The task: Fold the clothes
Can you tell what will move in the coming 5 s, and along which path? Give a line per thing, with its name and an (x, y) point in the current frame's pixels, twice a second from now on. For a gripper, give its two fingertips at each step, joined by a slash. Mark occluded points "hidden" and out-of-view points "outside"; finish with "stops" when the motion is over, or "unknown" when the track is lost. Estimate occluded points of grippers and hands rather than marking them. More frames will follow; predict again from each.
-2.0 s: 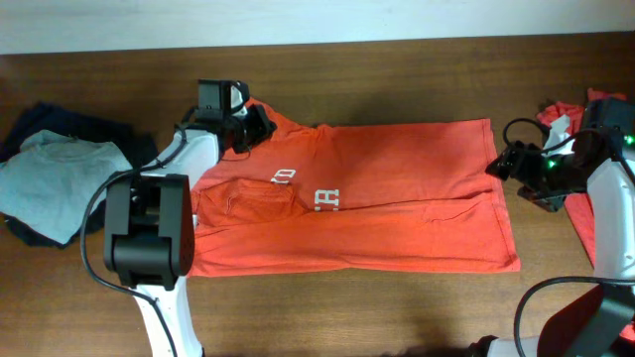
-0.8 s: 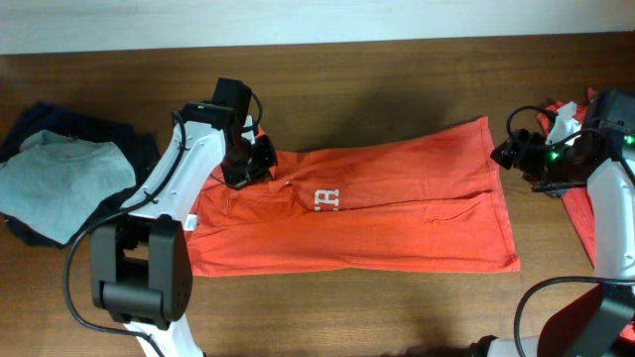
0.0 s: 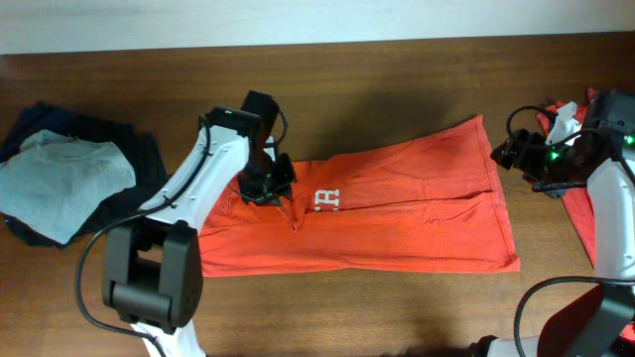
robot's left gripper: (280, 202)/(290, 197) (234, 165)/(255, 157) (234, 160)/(251, 156) (243, 160)/(255, 158) (241, 156)/(241, 156) (228, 195)/(228, 195) (234, 204)/(234, 204) (233, 223)/(236, 223) (189, 187)/(216, 178) (201, 171)/(215, 166) (195, 185)/(199, 184)

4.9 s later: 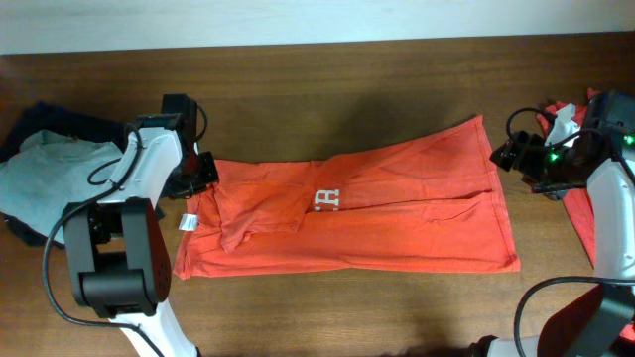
robot's left gripper: (198, 190)/(198, 190) (193, 170)/(211, 164) (199, 188)/(199, 188) (198, 168)/(212, 163) (231, 166)/(248, 163) (228, 166)/(247, 164) (228, 167)/(247, 164) (228, 167)/(247, 164) (227, 167)/(246, 164) (226, 167)/(245, 164) (226, 189)/(248, 185)
robot's right gripper: (492, 157)/(522, 177) (492, 157)/(522, 177) (492, 157)/(522, 177) (484, 122)/(507, 137) (457, 112)/(468, 129) (484, 65)/(516, 68) (477, 101)/(508, 100) (473, 114)/(495, 123) (472, 121)/(486, 128) (479, 126)/(479, 127) (487, 123)/(487, 123)

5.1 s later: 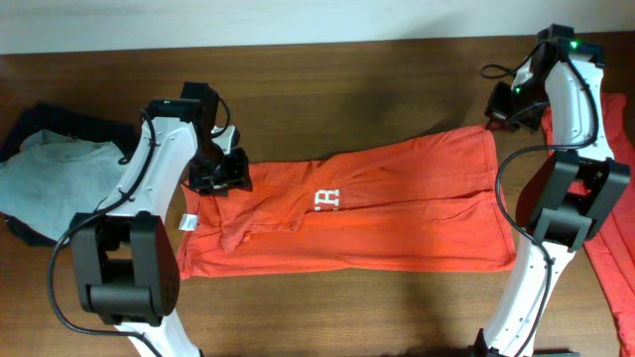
orange T-shirt: (356, 209) (356, 209) (356, 209) (356, 209) (353, 213) (348, 217) stops
robot's left gripper: (230, 193)/(252, 188) (280, 206)/(300, 215) (279, 215)/(297, 227) (285, 227)/(285, 227) (283, 219)/(283, 219) (275, 226)/(275, 226) (260, 233)/(260, 233) stops
robot's right gripper: (487, 128)/(487, 128) (486, 133)/(486, 133) (486, 133)/(486, 133) (486, 133)/(486, 133) (489, 148)/(489, 148) (505, 166)/(507, 167) (508, 167)/(508, 167) (486, 148)/(502, 154) (513, 100)/(537, 108) (484, 166)/(523, 182) (475, 174)/(498, 190)

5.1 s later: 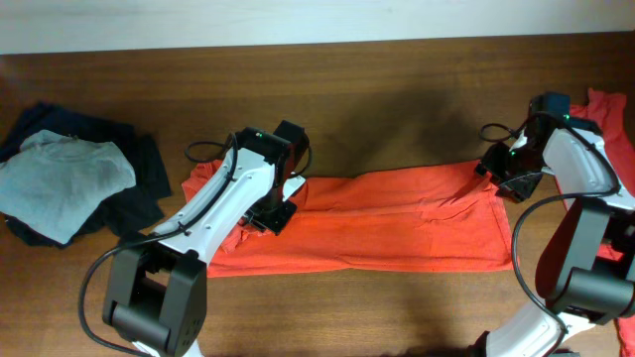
robot's left gripper: (262, 229)/(262, 229) (263, 228)/(263, 228) (263, 227)/(263, 227) (261, 230)/(261, 230) (257, 234)/(260, 236) (240, 227)/(267, 242) (192, 193)/(215, 191) (216, 191)/(221, 191) (219, 195)/(219, 195) (217, 195)/(217, 195) (208, 195)/(217, 193)
robot's right gripper: (474, 176)/(496, 193) (476, 176)/(491, 187) (494, 181)/(494, 181) (508, 196)/(508, 196) (515, 204)/(517, 205) (502, 197)/(541, 216) (469, 177)/(497, 193) (458, 166)/(482, 181) (475, 191)/(478, 193) (490, 210)/(490, 211) (493, 210)/(493, 210)

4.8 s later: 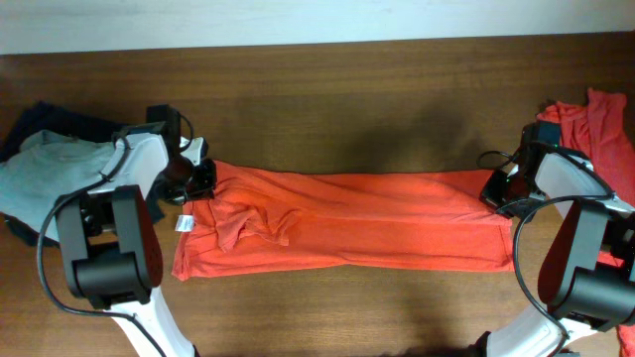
robot's left gripper: (210, 194)/(210, 194) (212, 202)/(224, 197) (207, 204)/(207, 204) (201, 203)/(201, 203) (202, 203)/(202, 203) (200, 205)/(211, 199) (192, 205)/(192, 205) (181, 206)/(191, 200) (152, 158)/(169, 149) (134, 137)/(162, 125) (133, 135)/(162, 123)
robot's right gripper: (493, 210)/(494, 210) (493, 210)/(494, 210) (491, 209)/(494, 211) (502, 191)/(503, 191) (492, 192)/(492, 192) (491, 191)/(491, 191) (491, 191)/(491, 191) (486, 184)/(491, 189) (509, 172)/(532, 196) (506, 196)/(537, 215) (489, 208)/(514, 221)

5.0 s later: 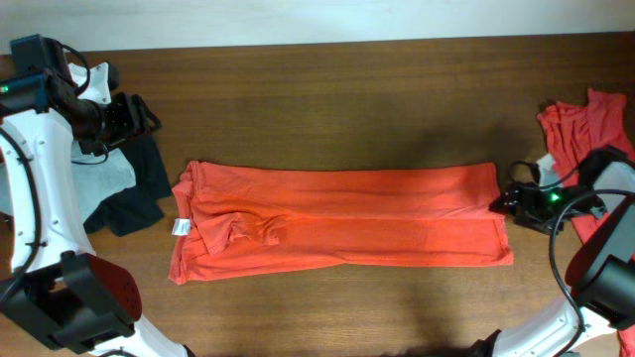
orange T-shirt: (337, 218) (337, 218) (338, 217) (347, 216) (312, 218) stops
robot's right gripper: (489, 208)/(514, 221) (479, 213)/(491, 219) (489, 213)/(489, 213) (484, 186)/(485, 186) (360, 200)/(361, 199) (325, 208)/(338, 205) (387, 181)/(387, 181) (339, 180)/(340, 180) (363, 190)/(365, 191) (369, 229)/(369, 229) (341, 232)/(341, 232)

